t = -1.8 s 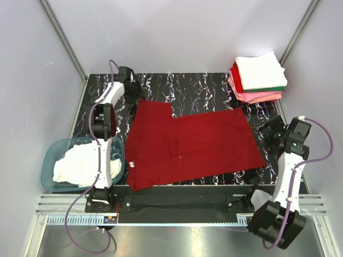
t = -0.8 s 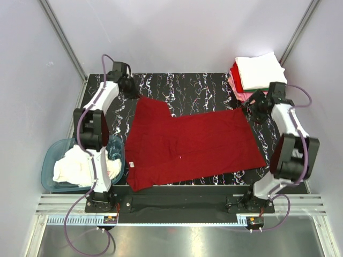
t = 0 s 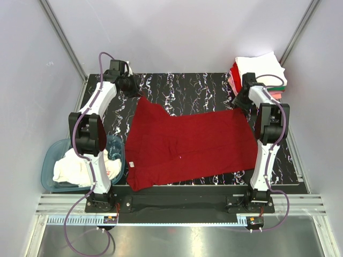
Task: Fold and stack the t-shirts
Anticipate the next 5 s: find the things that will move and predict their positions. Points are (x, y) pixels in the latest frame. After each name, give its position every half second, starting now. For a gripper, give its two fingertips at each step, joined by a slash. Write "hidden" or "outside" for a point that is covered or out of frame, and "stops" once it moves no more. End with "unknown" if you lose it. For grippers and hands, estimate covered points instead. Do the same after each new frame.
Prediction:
dark red t-shirt: (186, 145) (187, 145) (187, 145) (191, 149) (192, 154) (191, 156) stops
left gripper: (140, 97)/(142, 96) (140, 98)/(142, 97) (137, 102)/(139, 101) (135, 125)/(138, 124) (139, 146)/(142, 144) (135, 151)/(139, 149) (136, 155)/(143, 154) (134, 158)/(145, 156) (120, 149)/(128, 139) (117, 150)/(124, 139) (116, 149)/(123, 138)
right gripper: (233, 103)/(238, 110) (235, 106)/(239, 110) (237, 107)/(240, 109) (239, 110)/(242, 112) (241, 120)/(244, 122) (244, 121)/(246, 123) (233, 120)/(240, 125) (212, 120)/(224, 127) (151, 131)/(163, 133) (147, 145)/(158, 142) (152, 150)/(158, 149)

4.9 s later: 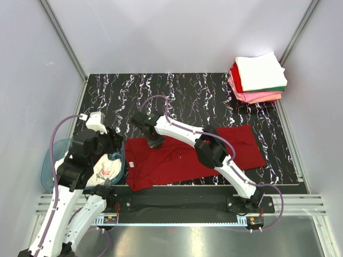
dark red t-shirt: (191, 157) (191, 158) (191, 158) (191, 158) (191, 155) (178, 160) (178, 162) (178, 162) (182, 144) (198, 122) (197, 123)
left gripper: (116, 149)/(123, 138) (116, 149)/(123, 138) (120, 149)/(128, 139) (139, 152)/(151, 149) (156, 143)/(169, 142) (172, 98)/(183, 96) (140, 86)/(151, 84) (122, 134)/(131, 125) (120, 144)/(127, 133) (121, 142)/(128, 132) (144, 149)/(152, 142)
right gripper: (151, 147)/(156, 147) (161, 169)/(167, 168) (169, 166)/(179, 164) (188, 144)/(200, 145) (188, 144)/(200, 148) (156, 145)/(169, 149) (159, 124)/(171, 123) (159, 129)/(165, 128) (173, 108)/(176, 109) (196, 77)/(202, 85) (209, 89)/(217, 97)

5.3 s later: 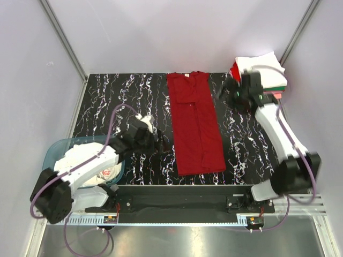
dark red t-shirt: (196, 124) (196, 124) (196, 124) (195, 125) (193, 127) (190, 122) (190, 112) (190, 108) stops
left gripper: (160, 153)/(169, 149) (173, 173)/(182, 169) (178, 174)/(185, 171) (176, 174)/(182, 171) (169, 173)/(173, 171) (167, 160)/(170, 157) (170, 122)/(172, 120) (170, 107)/(173, 106) (159, 99)/(168, 98) (165, 109)/(176, 108) (169, 107)/(180, 105)
right gripper: (218, 97)/(228, 105) (222, 156)/(228, 166) (223, 160)/(227, 167) (223, 164)/(225, 168) (220, 168)/(222, 171) (217, 157)/(219, 159) (214, 120)/(217, 122) (211, 104)/(214, 106) (213, 105)/(222, 109) (199, 115)/(211, 119) (193, 106)/(205, 110)

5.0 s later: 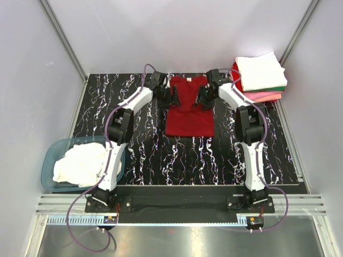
dark red t-shirt: (190, 107) (192, 104) (192, 104) (192, 104) (192, 104) (188, 127) (187, 148) (186, 143) (188, 137) (186, 132) (186, 133)
left gripper: (169, 107)/(180, 105) (153, 95)/(165, 91) (159, 119)/(170, 113) (164, 129)/(174, 123) (171, 129)/(175, 127) (175, 158)/(178, 156) (164, 176)/(167, 174) (162, 156)/(165, 154) (162, 132)/(165, 131) (155, 119)/(167, 116) (167, 126)/(179, 124)
right gripper: (193, 105)/(205, 109) (209, 97)/(220, 102) (207, 118)/(218, 125) (207, 128)/(215, 134) (209, 130)/(212, 133) (210, 147)/(213, 149) (216, 164)/(218, 167) (212, 145)/(215, 147) (212, 119)/(215, 121) (198, 101)/(210, 107) (201, 125)/(212, 129)

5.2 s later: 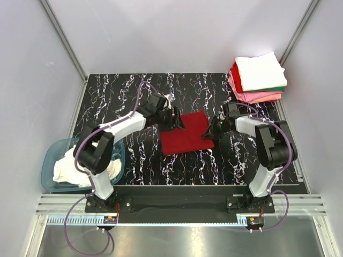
dark red t-shirt: (186, 133) (179, 143) (170, 144) (168, 143) (173, 137) (191, 123) (209, 108) (225, 94) (242, 78) (241, 71) (243, 66)
left gripper: (173, 129)/(185, 128) (163, 146)/(176, 145) (153, 138)/(166, 138) (140, 139)/(151, 136) (128, 150)/(137, 142) (126, 151)/(134, 141) (126, 150)/(134, 140) (128, 150)/(135, 140) stops
right gripper: (202, 137)/(213, 140) (188, 147)/(201, 153) (191, 131)/(204, 138) (187, 138)/(197, 145) (189, 131)/(195, 134) (203, 113)/(207, 114) (217, 96)/(220, 97) (226, 81)/(229, 82) (241, 67)/(244, 69) (244, 60)/(247, 62) (249, 56)/(252, 58)

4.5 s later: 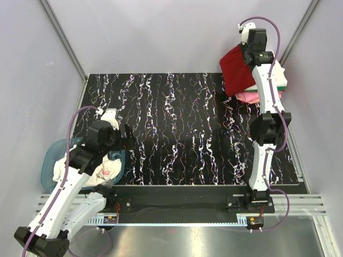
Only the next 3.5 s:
dark red t-shirt: (241, 70) (243, 66) (245, 62) (252, 58) (261, 62) (264, 69) stops
left gripper: (129, 149)/(136, 140) (129, 149)/(136, 140) (129, 149)/(136, 140) (129, 149)/(136, 140) (130, 149)/(137, 140) (128, 150)/(135, 140) (123, 151)/(130, 140) (115, 151)/(122, 139)
right gripper: (244, 59)/(247, 61) (249, 56)/(253, 58) (253, 54)/(256, 56) (264, 50)/(267, 51) (274, 58)/(279, 62) (279, 51)/(290, 58) (269, 63)/(279, 73) (238, 125)/(243, 141)

